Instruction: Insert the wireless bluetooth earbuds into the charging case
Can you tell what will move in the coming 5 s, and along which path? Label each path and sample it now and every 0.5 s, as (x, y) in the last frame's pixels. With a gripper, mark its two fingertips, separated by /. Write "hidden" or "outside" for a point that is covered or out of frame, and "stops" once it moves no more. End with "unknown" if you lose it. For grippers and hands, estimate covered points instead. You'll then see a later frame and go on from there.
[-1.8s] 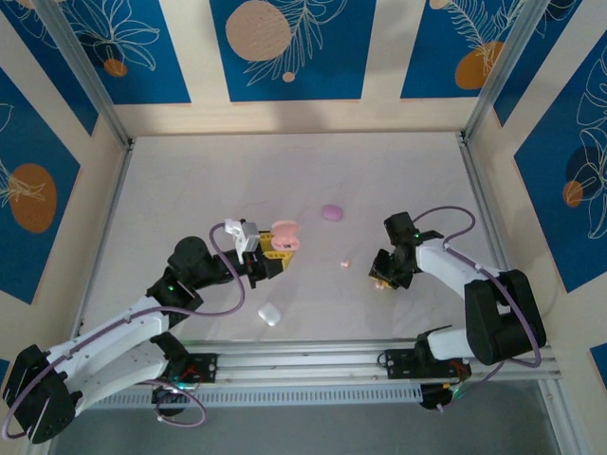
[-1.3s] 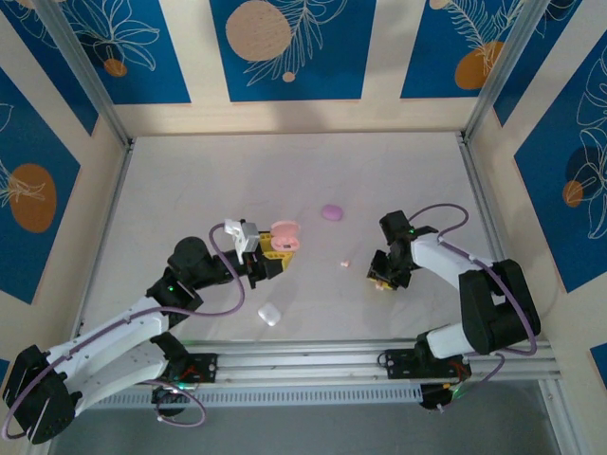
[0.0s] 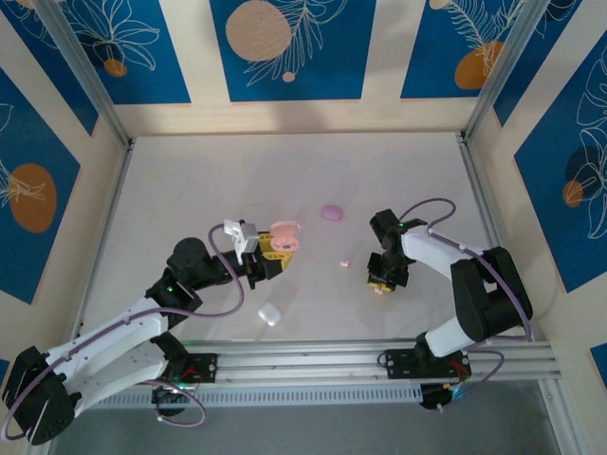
pink earbud: (378, 290) (377, 289) (376, 287) (348, 260) (318, 233) (307, 233) (285, 235) (280, 235) stops
robot's right gripper: (375, 284)/(382, 286) (375, 285)/(382, 287) (375, 285)/(380, 287) (332, 242)/(334, 245) (317, 226)/(318, 229) (306, 226)/(307, 229) (286, 229)/(287, 230) (279, 230)/(282, 231) stops

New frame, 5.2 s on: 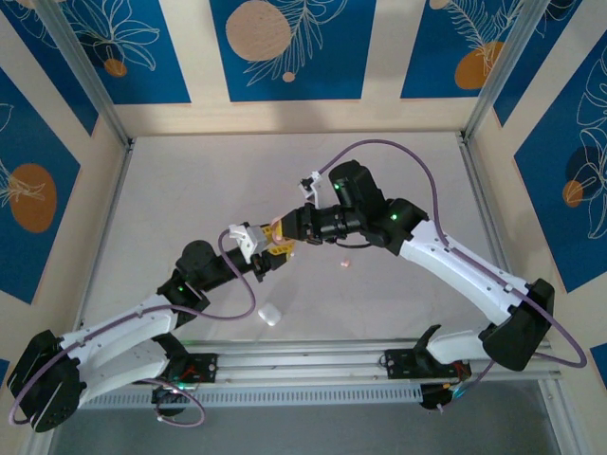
pink earbud: (345, 264) (345, 264) (345, 264) (345, 264) (345, 264) (345, 262) (342, 254) (340, 246) (320, 231) (302, 238) hidden
robot's right gripper: (277, 233)/(282, 234) (278, 229)/(287, 231) (340, 206)/(350, 208) (353, 253)/(361, 259) (349, 261)/(356, 265) (344, 261)/(350, 265) (341, 261)/(346, 263) (341, 245)/(346, 246) (322, 228)/(327, 229) (303, 235)/(308, 234) (297, 236)/(302, 235)

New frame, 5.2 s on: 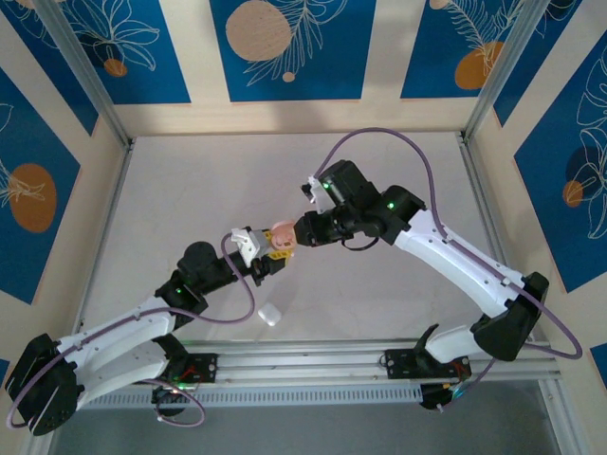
robot's right gripper: (296, 237)/(302, 236) (295, 238)/(301, 236) (293, 238)/(299, 236) (292, 240)/(300, 237) (296, 240)/(302, 237) (293, 242)/(302, 238) (291, 238)/(301, 233) (297, 233)/(307, 228) (307, 210)/(322, 212) (292, 216)/(306, 220) (295, 227)/(308, 232)

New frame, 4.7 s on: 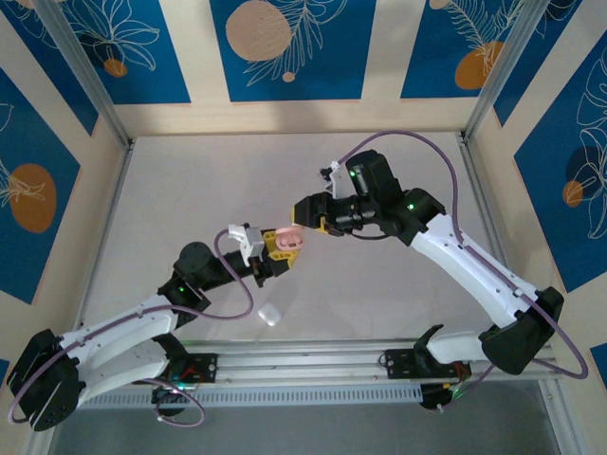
pink charging case: (289, 238) (289, 238) (287, 234) (301, 227) (326, 230) (349, 242) (347, 243) (343, 240) stops
robot's left gripper: (292, 239)/(297, 250) (292, 236)/(297, 248) (293, 232)/(298, 243) (290, 230)/(299, 248) (276, 227)/(291, 249) (267, 227)/(288, 247) (259, 228)/(283, 247) (255, 229)/(280, 248) (253, 228)/(279, 248) (239, 227)/(269, 242) (209, 230)/(243, 236)
robot's right gripper: (292, 219)/(305, 223) (298, 231)/(308, 237) (290, 236)/(293, 241) (296, 234)/(298, 237) (333, 228)/(337, 232) (355, 243)/(359, 248) (349, 241)/(353, 245) (343, 236)/(347, 241) (344, 239)/(357, 249) (328, 242)/(344, 245) (282, 309)/(295, 297)

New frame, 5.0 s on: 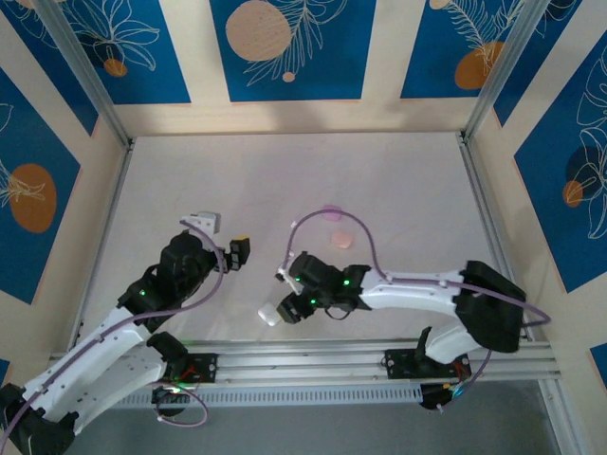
white charging case: (269, 314) (269, 314) (275, 311) (313, 302) (339, 300) (329, 298) (329, 296) (328, 295) (326, 301) hidden hidden
robot's left gripper: (209, 230)/(243, 236) (169, 235)/(206, 231) (153, 236)/(190, 228) (170, 233)/(206, 228) (200, 231)/(234, 230) (202, 230)/(234, 229) (209, 229)/(240, 229) (219, 227)/(251, 231) stops
robot's right gripper: (283, 309)/(295, 296) (257, 312)/(271, 298) (266, 315)/(278, 304) (320, 293)/(333, 292) (333, 298)/(351, 304) (309, 300)/(327, 305) (324, 270)/(342, 273) (318, 285)/(335, 285) (317, 307)/(337, 303) (321, 309)/(338, 301) (318, 299)/(330, 292)

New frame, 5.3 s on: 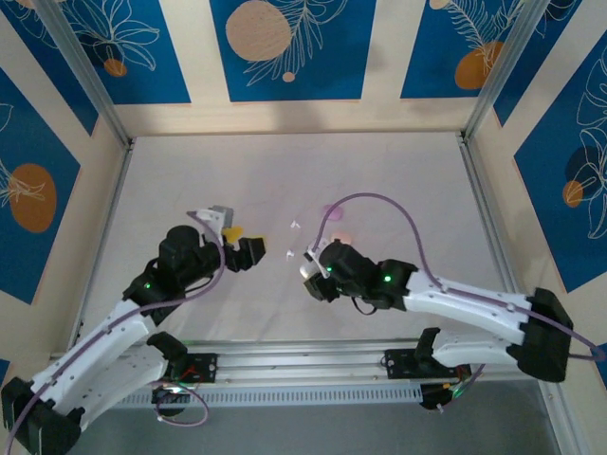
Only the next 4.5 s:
white charging case: (311, 272) (304, 250) (302, 246) (302, 242) (302, 239) (301, 239) (300, 237) (297, 236) (295, 237) (290, 245)
robot's left gripper: (242, 229)/(264, 237) (280, 235)/(289, 245) (297, 246)/(303, 254) (303, 246)/(306, 250) (300, 246)/(302, 249) (299, 239)/(300, 243) (299, 237)/(301, 241) (299, 238)/(302, 245) (300, 240)/(303, 245) (297, 244)/(299, 248)
robot's right gripper: (310, 281)/(321, 271) (305, 260)/(313, 247) (302, 257)/(310, 243) (302, 255)/(310, 241) (302, 259)/(313, 239) (303, 258)/(314, 234) (300, 245)/(309, 225) (300, 244)/(306, 227) (298, 246)/(303, 230) (310, 249)/(319, 225)

